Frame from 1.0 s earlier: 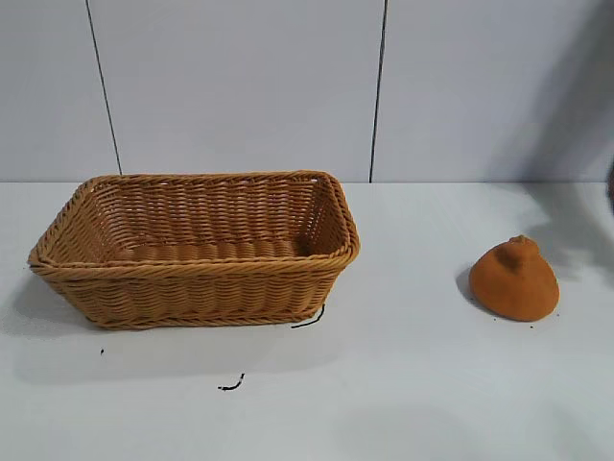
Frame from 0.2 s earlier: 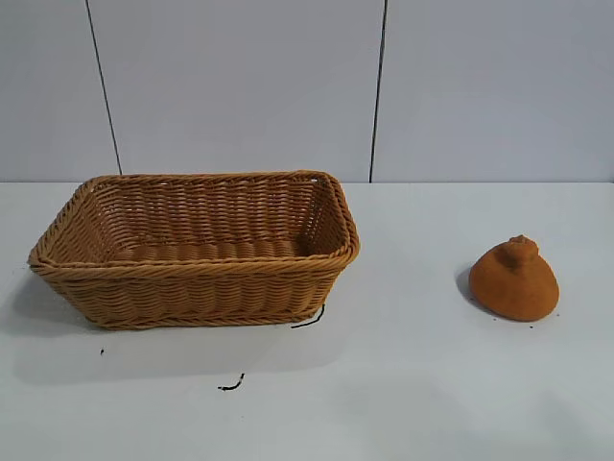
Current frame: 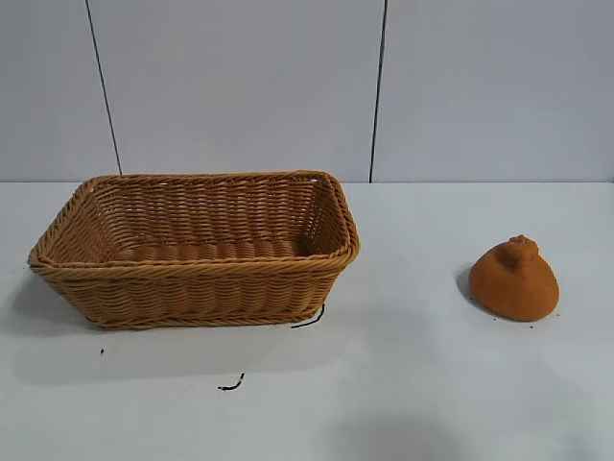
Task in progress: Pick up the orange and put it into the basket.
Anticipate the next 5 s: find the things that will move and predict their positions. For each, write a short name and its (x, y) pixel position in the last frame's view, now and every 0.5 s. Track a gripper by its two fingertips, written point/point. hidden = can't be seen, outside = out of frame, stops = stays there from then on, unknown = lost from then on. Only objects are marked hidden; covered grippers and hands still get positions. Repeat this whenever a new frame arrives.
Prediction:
orange with knobby top: (514, 279) (514, 279) (514, 279) (516, 279) (515, 256) (511, 156) (454, 92) (286, 90) (233, 219) (227, 230) (223, 241)
black robot gripper: outside outside (490, 235)/(583, 233) (474, 279)/(560, 275) (496, 264)/(545, 247) (500, 166)/(538, 143) (441, 103)/(483, 78) (275, 105)/(315, 79) (228, 224)/(264, 201) (260, 168)/(315, 152) (300, 118)/(373, 108)

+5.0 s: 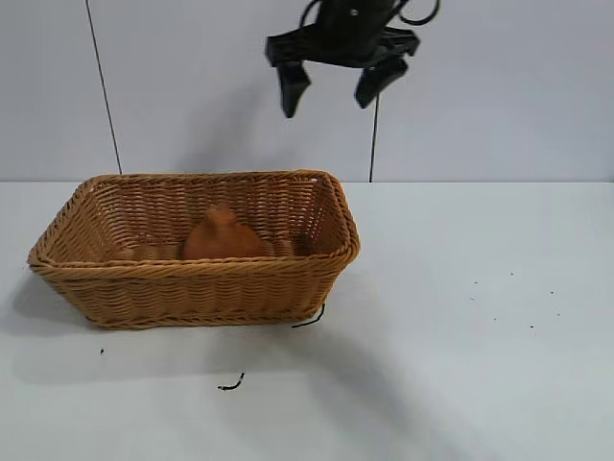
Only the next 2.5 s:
black robot gripper: (289, 117)/(362, 107) (427, 122)/(503, 119) (506, 166)/(592, 166) (609, 249)/(612, 249) outside outside

